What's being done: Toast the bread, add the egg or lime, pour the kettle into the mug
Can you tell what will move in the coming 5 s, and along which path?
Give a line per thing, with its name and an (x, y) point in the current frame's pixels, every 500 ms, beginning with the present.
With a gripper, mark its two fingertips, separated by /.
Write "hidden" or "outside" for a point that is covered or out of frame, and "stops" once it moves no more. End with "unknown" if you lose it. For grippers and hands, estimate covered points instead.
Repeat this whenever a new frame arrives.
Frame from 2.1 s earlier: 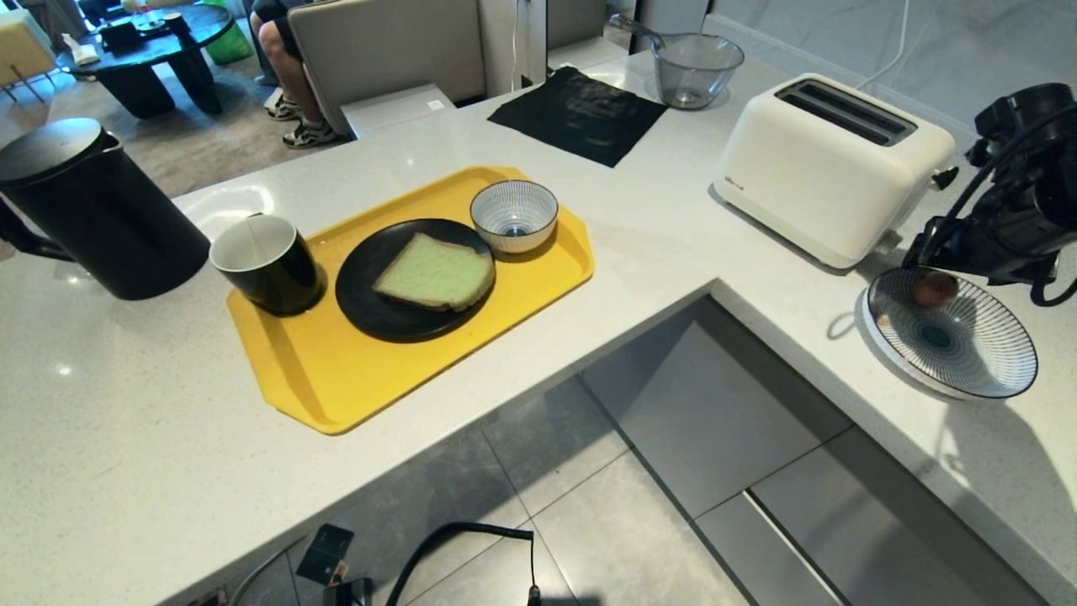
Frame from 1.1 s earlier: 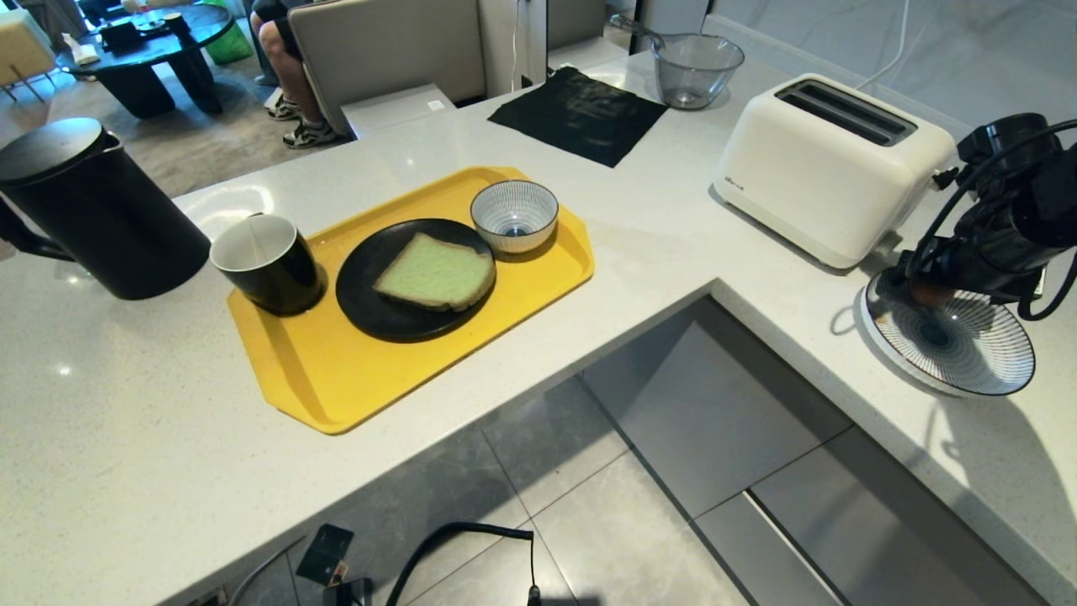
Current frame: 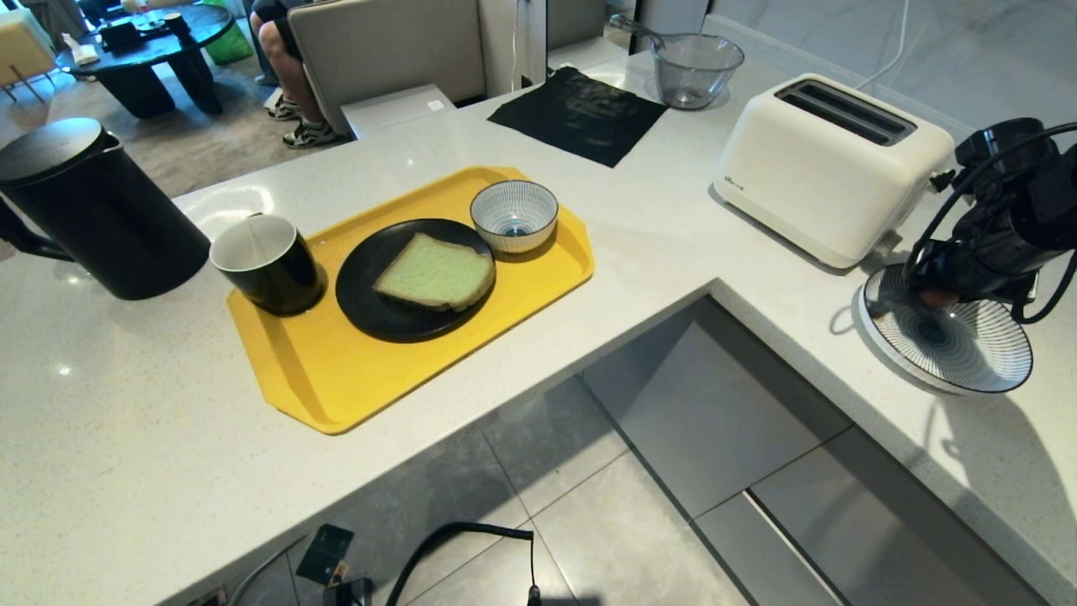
brown egg: (934, 291) (944, 290) (992, 261) (1051, 224) hidden hidden (936, 9) (805, 23) (688, 46) (589, 80) (541, 100)
robot's right gripper: (911, 287)/(948, 295) (918, 287)/(956, 295) (938, 271)/(978, 280) (1013, 233)/(1060, 240) outside (1054, 44)/outside outside outside (654, 41)/(706, 32) (546, 68)/(599, 53) (497, 134)/(541, 114)

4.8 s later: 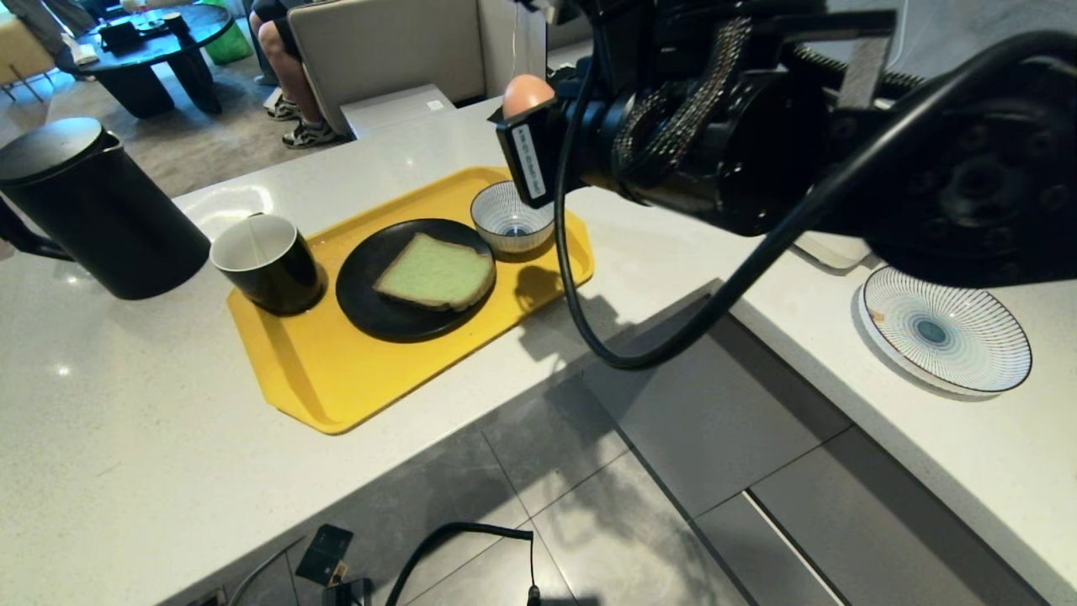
brown egg: (530, 101) (557, 99) (581, 72) (603, 44) (607, 44) (603, 53) (596, 64) (612, 70) (632, 75) (639, 59) (622, 50)
robot's right gripper: (500, 124)/(547, 105) (529, 123)/(572, 106) (550, 87)/(596, 70) (571, 72)/(618, 54) (577, 69)/(625, 51) (571, 78)/(618, 60) (566, 89)/(611, 70) (578, 81)/(624, 63) (604, 102)/(650, 84) (607, 84)/(655, 69) (590, 75)/(637, 60)

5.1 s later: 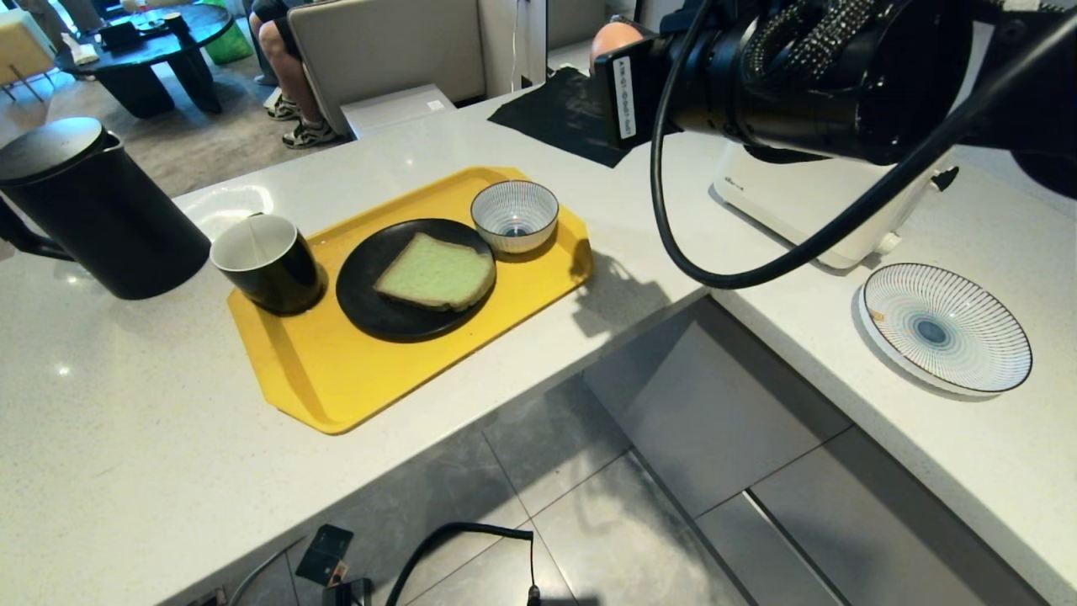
brown egg: (619, 49) (599, 62) (579, 69) (564, 72) (543, 55) (523, 38) (507, 32) (498, 39) (493, 44) stops
white and blue striped plate: (946, 328) (946, 328) (967, 323) (1009, 310) (1036, 295) (1063, 280) (1075, 273) stops
robot's right gripper: (587, 76)/(634, 62) (571, 87)/(618, 71) (539, 103)/(586, 85) (536, 70)/(586, 55) (515, 62)/(566, 45) (472, 68)/(527, 49) (469, 48)/(526, 29) (455, 66)/(511, 47) (452, 71)/(507, 52) (449, 71)/(504, 51) (463, 75)/(516, 55)

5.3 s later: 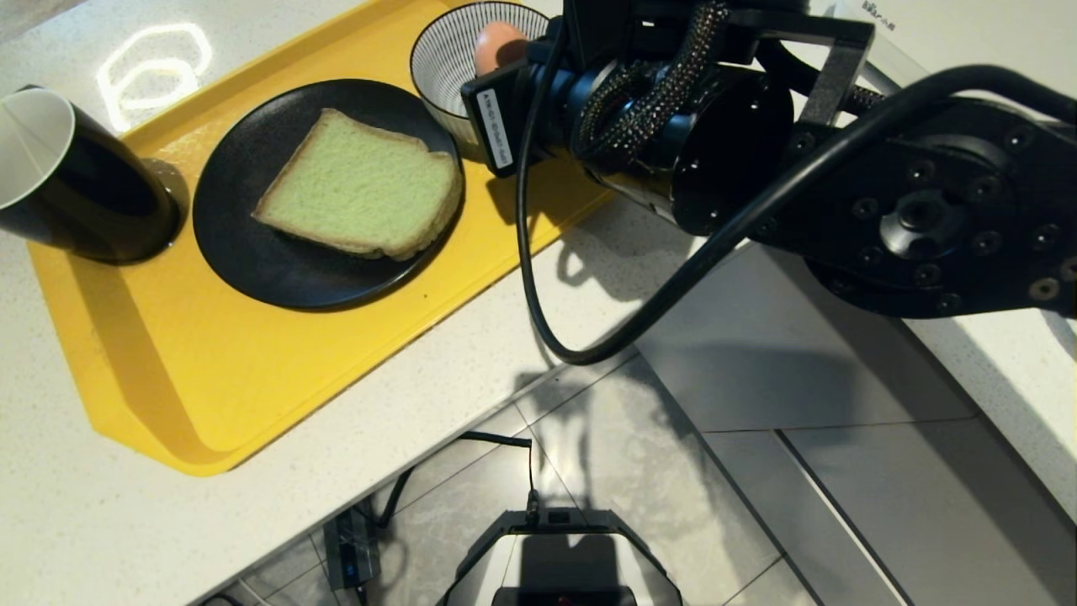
brown egg: (501, 54) (501, 54) (499, 58) (494, 68) (489, 79) (491, 85) (502, 87) stops
robot's right gripper: (464, 78)/(516, 58) (464, 78)/(516, 58) (453, 84)/(525, 56) (435, 88)/(543, 46) outside outside outside outside outside outside outside

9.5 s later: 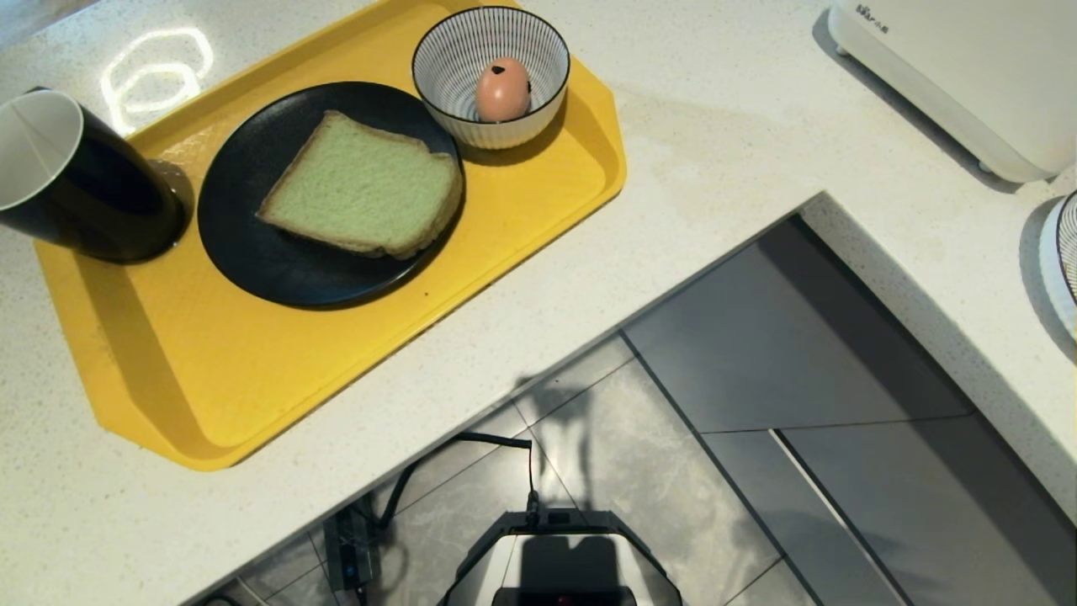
brown egg: (503, 89) (503, 91) (507, 120) (512, 158) (517, 197) (521, 231) (522, 248) stops
white and blue striped plate: (1075, 273) (1075, 274) (1074, 290) (1024, 304) (974, 319) (929, 332) (908, 341) stops

